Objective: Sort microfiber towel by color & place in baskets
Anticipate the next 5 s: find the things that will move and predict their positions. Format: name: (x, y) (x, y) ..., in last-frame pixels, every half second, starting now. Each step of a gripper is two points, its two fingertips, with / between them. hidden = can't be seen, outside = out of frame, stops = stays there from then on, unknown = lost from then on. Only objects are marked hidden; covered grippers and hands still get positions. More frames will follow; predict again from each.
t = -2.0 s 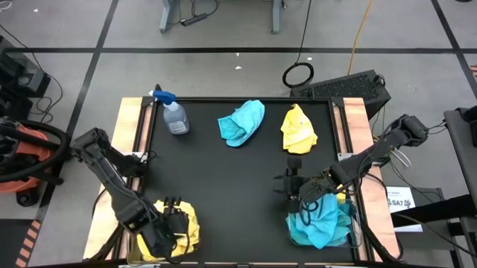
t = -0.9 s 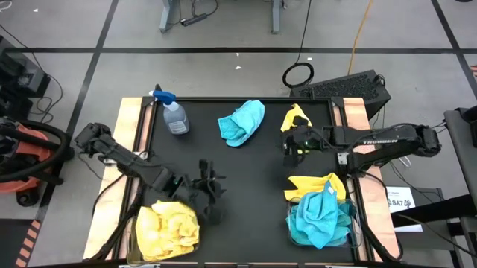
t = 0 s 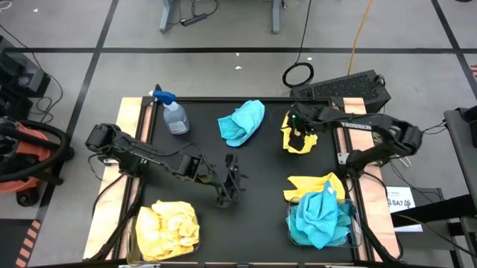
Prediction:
yellow microfiber towel: (299, 130) (299, 133) (292, 139) (282, 151) (286, 150) (287, 143) (284, 147) stops
robot's left gripper: (248, 178)/(246, 190) (249, 181)/(246, 192) (251, 179)/(249, 191) (258, 173)/(257, 185) (260, 172)/(259, 185) (259, 174)/(259, 186) (260, 175)/(259, 187) stops
robot's right gripper: (294, 138)/(300, 127) (293, 145)/(298, 138) (291, 148)/(291, 147) (288, 153)/(288, 152) (294, 150)/(294, 149) (295, 139)/(297, 132) (290, 152)/(291, 145) (291, 168)/(290, 160) (288, 161)/(288, 157) stops

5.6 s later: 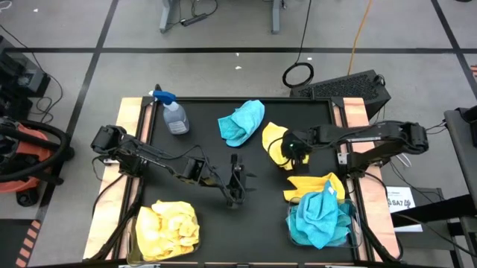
yellow microfiber towel: (284, 147) (279, 150) (274, 153) (275, 160) (282, 167) (274, 164) (254, 178) (222, 204) (180, 232) (172, 233) (171, 234)
robot's left gripper: (257, 178)/(255, 190) (267, 166)/(268, 178) (267, 141)/(274, 162) (272, 141)/(277, 161) (277, 151)/(279, 164) (276, 161)/(276, 161) (252, 170)/(252, 170) (221, 206)/(221, 206) (181, 231)/(180, 232) (161, 226)/(161, 227) (167, 249)/(167, 249)
robot's right gripper: (288, 155)/(288, 155) (282, 134)/(282, 134) (281, 139)/(281, 139) (275, 149)/(275, 149) (272, 150)/(272, 150) (272, 158)/(272, 158) (281, 173)/(280, 171) (278, 186)/(271, 171) (278, 185)/(272, 173) (279, 189)/(273, 177) (271, 200)/(263, 189)

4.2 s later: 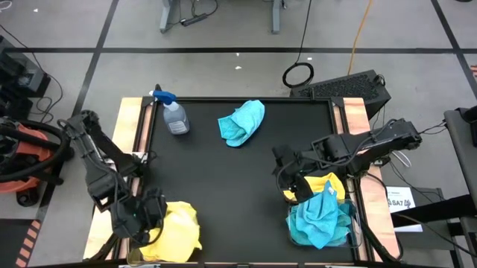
robot's left gripper: (167, 228)/(167, 228) (162, 234)/(162, 235) (164, 251)/(164, 252) (164, 254)/(164, 254) (160, 252)/(161, 264) (146, 239)/(149, 252) (179, 237)/(179, 252) (180, 223)/(181, 236) (183, 228)/(183, 241) (179, 230)/(180, 243) (188, 214)/(189, 228)
robot's right gripper: (278, 187)/(273, 175) (277, 189)/(271, 178) (265, 207)/(257, 196) (256, 215)/(248, 205) (257, 215)/(248, 205) (258, 216)/(250, 206) (259, 216)/(250, 206) (263, 217)/(254, 208) (267, 223)/(258, 214) (270, 225)/(261, 216) (278, 219)/(269, 209)

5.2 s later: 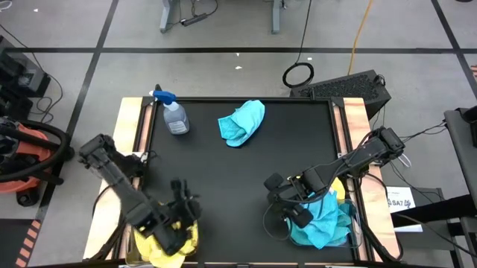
blue microfiber towel: (241, 123) (241, 123) (241, 123) (241, 124) (241, 125) (244, 129) (258, 144) (273, 158) (282, 169) (286, 174) (291, 184)
robot's left gripper: (200, 197)/(201, 210) (218, 158)/(220, 170) (239, 137)/(241, 148) (247, 122)/(251, 132) (245, 126)/(251, 135) (248, 138)/(249, 139) (261, 144)/(261, 144) (271, 157)/(271, 157) (279, 169)/(278, 170) (287, 183)/(286, 184) (284, 188)/(280, 196)
robot's right gripper: (283, 213)/(275, 204) (291, 207)/(285, 196) (302, 197)/(297, 184) (302, 195)/(299, 183) (298, 198)/(294, 187) (297, 199)/(294, 187) (294, 193)/(292, 181) (289, 171)/(291, 159) (284, 177)/(286, 158) (281, 183)/(281, 166) (283, 182)/(283, 180)

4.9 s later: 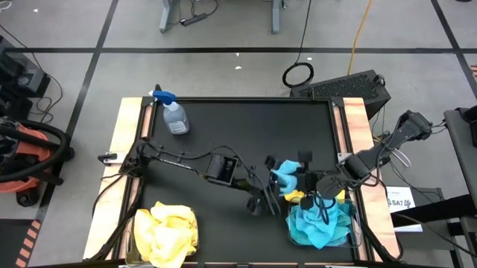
blue microfiber towel: (288, 178) (302, 205) (318, 216) (317, 218) (314, 219) (313, 219) stops
clear basket of blue towels: (320, 221) (320, 221) (320, 221) (319, 223) (315, 223) (314, 222) (313, 222) (313, 222) (311, 220) (309, 217) (308, 216)
robot's left gripper: (286, 188)/(284, 193) (268, 192)/(262, 208) (264, 191)/(259, 206) (267, 188)/(263, 202) (269, 189)/(264, 203) (269, 189)/(264, 203) (269, 189)/(264, 203) (269, 189)/(264, 203) (285, 200)/(278, 215) (298, 215)/(290, 229) (300, 209)/(294, 224)
robot's right gripper: (281, 179)/(281, 177) (308, 205)/(307, 203) (339, 212)/(338, 210) (332, 227)/(331, 226) (328, 231)/(326, 227) (333, 237)/(329, 227) (338, 237)/(332, 224) (332, 232)/(328, 219) (320, 228)/(320, 227) (314, 229)/(313, 225) (316, 233)/(315, 228)

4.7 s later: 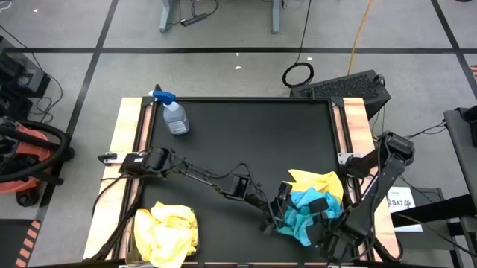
yellow microfiber towel: (315, 184) (315, 184) (315, 184) (315, 184) (315, 184) (314, 184) (314, 184) (313, 183) (307, 180) (290, 173) (280, 176)
robot's left gripper: (300, 213)/(292, 228) (300, 211)/(293, 226) (298, 212)/(292, 226) (298, 212)/(292, 226) (300, 214)/(293, 229) (292, 210)/(285, 225) (286, 214)/(278, 228) (282, 213)/(274, 228) (279, 202)/(272, 217) (259, 165)/(258, 181) (236, 156)/(235, 175)
robot's right gripper: (315, 230)/(313, 226) (318, 234)/(315, 227) (327, 238)/(321, 222) (315, 200)/(315, 187) (314, 182)/(316, 168) (317, 175)/(324, 165) (315, 178)/(323, 170) (310, 185)/(317, 178) (304, 179)/(305, 178) (291, 169)/(291, 169) (281, 168)/(281, 168)

